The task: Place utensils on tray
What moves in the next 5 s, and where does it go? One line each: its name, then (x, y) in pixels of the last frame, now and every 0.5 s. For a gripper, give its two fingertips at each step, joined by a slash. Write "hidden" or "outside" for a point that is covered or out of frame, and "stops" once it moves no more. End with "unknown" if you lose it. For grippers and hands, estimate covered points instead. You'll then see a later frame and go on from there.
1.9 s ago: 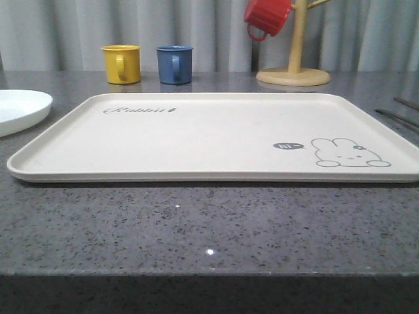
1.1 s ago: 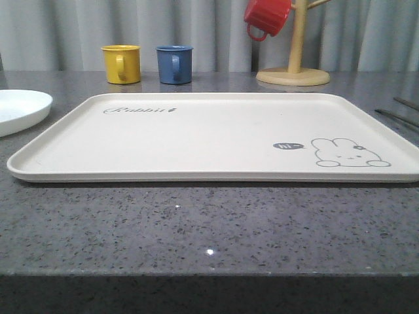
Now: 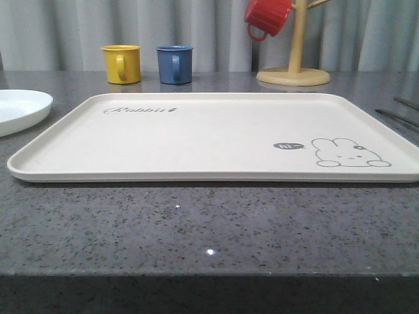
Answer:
white plate: (21, 112) (21, 112) (21, 112) (21, 112) (21, 112) (21, 112) (21, 112) (23, 109) (41, 54) (99, 63) (128, 104)
robot's left gripper: outside outside outside outside outside outside outside outside outside (36, 29)/(37, 29) (82, 71)/(82, 71)

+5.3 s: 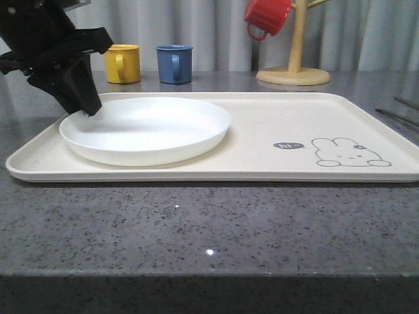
robot's left gripper: (88, 103)/(91, 103) (79, 101)/(106, 97) (91, 18)/(119, 18) outside outside outside stops

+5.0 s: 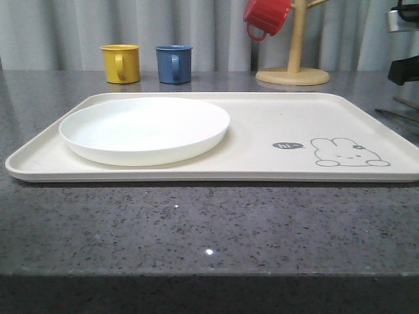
metal fork: (399, 116) (399, 103) (391, 60) (349, 74) (301, 119) (283, 132) (276, 136) stops
pair of metal chopsticks: (407, 103) (407, 103) (407, 103) (407, 103) (407, 103) (407, 103) (407, 103) (407, 103) (407, 103) (407, 100) (408, 91)
robot's right gripper: outside outside outside (340, 71)/(346, 72) (288, 115)/(294, 116) (273, 126)/(281, 127) (267, 102)/(293, 106) (394, 28)/outside outside outside outside

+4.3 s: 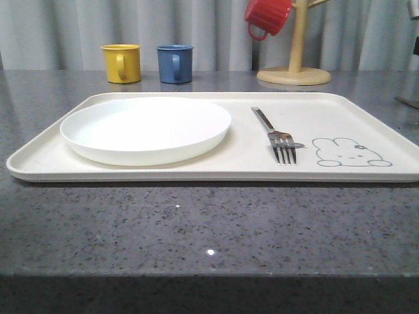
pair of metal chopsticks: (407, 103) (408, 94) (408, 84) (378, 90) (332, 124) (319, 135) stops
robot's right gripper: outside outside outside (379, 76)/(391, 77) (329, 130)/(343, 133) (314, 118)/(344, 124) outside outside outside outside outside

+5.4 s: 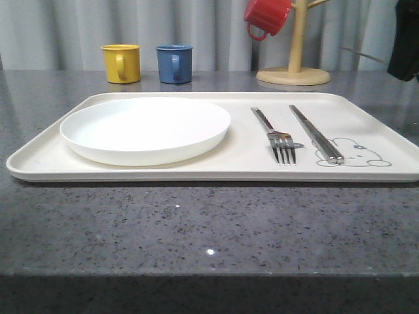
metal spoon: (388, 64) (356, 128) (362, 133) (369, 136) stops
robot's right gripper: (415, 68)/outside (347, 114)/(353, 115) (358, 123)/(370, 127) (369, 46)/(398, 54) outside outside outside outside stops

